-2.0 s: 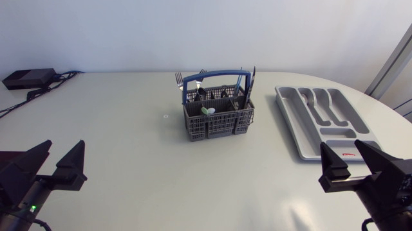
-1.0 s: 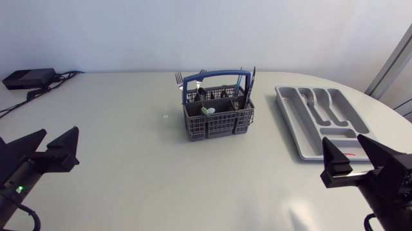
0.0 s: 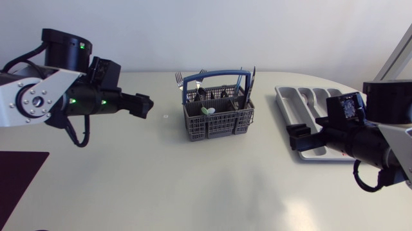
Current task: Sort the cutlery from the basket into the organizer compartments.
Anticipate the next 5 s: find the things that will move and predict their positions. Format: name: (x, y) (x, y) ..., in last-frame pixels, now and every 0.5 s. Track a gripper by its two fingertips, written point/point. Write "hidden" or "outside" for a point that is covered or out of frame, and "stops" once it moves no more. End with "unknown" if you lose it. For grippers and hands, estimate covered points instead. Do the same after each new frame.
grey cutlery basket with blue handle: (218, 111) (218, 111) (217, 114) (215, 117) (211, 122) (207, 128) (202, 134) stops
green plastic spoon: (210, 117) (210, 117) (208, 121) (206, 124) (201, 130) (195, 137) (190, 144) (189, 145) (189, 145) (189, 145) hidden
steel table knife: (236, 112) (236, 112) (235, 116) (234, 119) (230, 124) (225, 131) (220, 137) (220, 139) (220, 139) (220, 139) hidden
white plastic spoon: (213, 116) (213, 116) (211, 119) (209, 122) (204, 129) (199, 136) (194, 142) (193, 144) (193, 144) (193, 144) hidden
steel table knife: (248, 98) (248, 98) (248, 101) (247, 105) (245, 111) (242, 117) (239, 124) (239, 125) (239, 125) hidden hidden
robot's left gripper: (130, 102)/(155, 109) (162, 92)/(183, 100) (182, 94)/(195, 98) (184, 97)/(188, 99) (165, 117)/(171, 121) (138, 127)/(153, 139) (154, 139)/(161, 146) (153, 138)/(161, 145) (136, 136)/(150, 150) (140, 141)/(156, 163) (141, 142)/(158, 165)
robot's right gripper: (284, 129)/(315, 122) (262, 128)/(288, 118) (260, 128)/(284, 119) (259, 127)/(284, 118) (258, 127)/(283, 116) (255, 136)/(269, 129) (245, 143)/(249, 141) (247, 143)/(253, 139) (238, 134)/(255, 120) (201, 132)/(220, 114) (179, 152)/(198, 133)

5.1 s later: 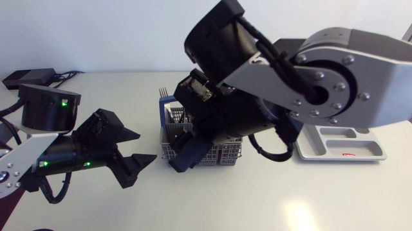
green plastic spoon: hidden hidden hidden hidden hidden hidden (182, 117) (286, 104) (332, 118) (356, 133) hidden
robot's left gripper: (140, 141)/(157, 164) (139, 144)/(155, 167) (136, 145)/(152, 167) (136, 148)/(152, 170) (135, 148)/(151, 171) (134, 149)/(150, 171) (132, 153)/(148, 177) (144, 145)/(160, 171) (152, 144)/(168, 170) (159, 145)/(174, 171) (161, 146)/(177, 172)
robot's right gripper: (176, 150)/(194, 132) (173, 157)/(187, 141) (168, 145)/(179, 134) (174, 144)/(180, 137) (177, 142)/(178, 140) (172, 129)/(172, 129) (177, 109)/(178, 108) (293, 92)/(293, 92) (345, 109)/(346, 109) (359, 127)/(359, 127) (362, 142)/(362, 142)

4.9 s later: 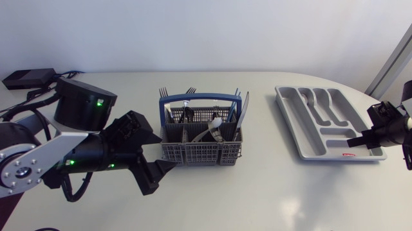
robot's left gripper: (161, 146)/(176, 172) (169, 144)/(185, 169) (182, 142)/(199, 166) (197, 130)/(212, 147) (208, 126)/(219, 137) (217, 128)/(220, 131) (219, 130)/(219, 131) (212, 134)/(220, 142) (215, 140)/(223, 149) (220, 141)/(225, 145) (223, 140)/(223, 140)
robot's right gripper: (362, 143)/(363, 143) (350, 147)/(353, 146) (339, 149)/(356, 145) (329, 141)/(354, 134) (302, 147)/(327, 136) (287, 151)/(311, 138) (279, 154)/(302, 141) (278, 155)/(301, 142) (276, 157)/(298, 144) stops

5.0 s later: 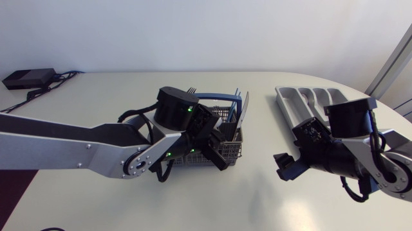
steel table knife: (220, 139) (217, 130) (214, 120) (212, 111) (214, 120) (213, 121) (218, 125) (269, 108) (332, 101) (358, 93) (362, 93)
robot's left gripper: (223, 141)/(223, 141) (219, 126)/(219, 126) (215, 117)/(215, 117) (215, 115)/(215, 115) (218, 130)/(218, 130) (219, 130)/(219, 130) (214, 121)/(222, 133) (187, 70)/(211, 90) (215, 103)/(239, 126) (228, 107)/(249, 128) (229, 111)/(248, 132)
robot's right gripper: (273, 158)/(294, 144) (254, 159)/(274, 139) (239, 145)/(252, 123) (228, 148)/(237, 124) (220, 162)/(224, 140) (218, 162)/(218, 155) (219, 163)/(219, 163) (265, 145)/(265, 144) (326, 130)/(326, 130) (353, 114)/(353, 114) (359, 113)/(360, 113)

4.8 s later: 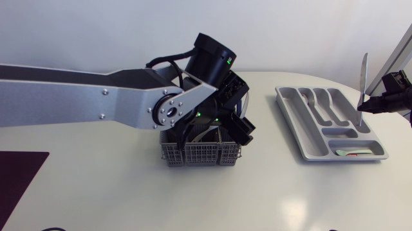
steel table knife: (362, 90) (362, 96) (356, 102) (349, 108) (346, 113) hidden hidden hidden hidden hidden hidden
robot's left gripper: (228, 110)/(248, 131) (231, 112)/(250, 134) (231, 112)/(250, 134) (228, 117)/(247, 140) (231, 114)/(248, 133) (229, 122)/(241, 134) (231, 122)/(240, 130) (236, 124)/(244, 131) (242, 127)/(243, 128) (240, 130)/(241, 131) (236, 127)/(245, 134)
robot's right gripper: (358, 110)/(358, 110) (360, 113)/(361, 113) (348, 120)/(349, 120) (343, 122)/(350, 122) (339, 118)/(357, 116) (328, 119)/(350, 116) (319, 127)/(340, 122) (318, 127)/(340, 122) (315, 129)/(337, 124) (312, 130)/(334, 124) (310, 131)/(332, 124)

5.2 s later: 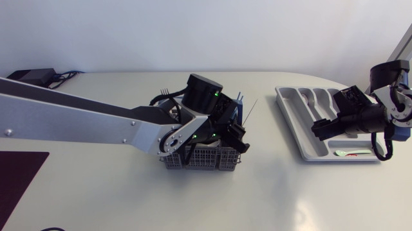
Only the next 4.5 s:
robot's left gripper: (232, 125)/(244, 135) (242, 125)/(256, 139) (247, 126)/(261, 143) (249, 111)/(264, 127) (254, 111)/(262, 119) (252, 113)/(255, 116) (256, 114)/(259, 117) (257, 111)/(262, 115) (255, 112)/(260, 116) (254, 114)/(262, 122)

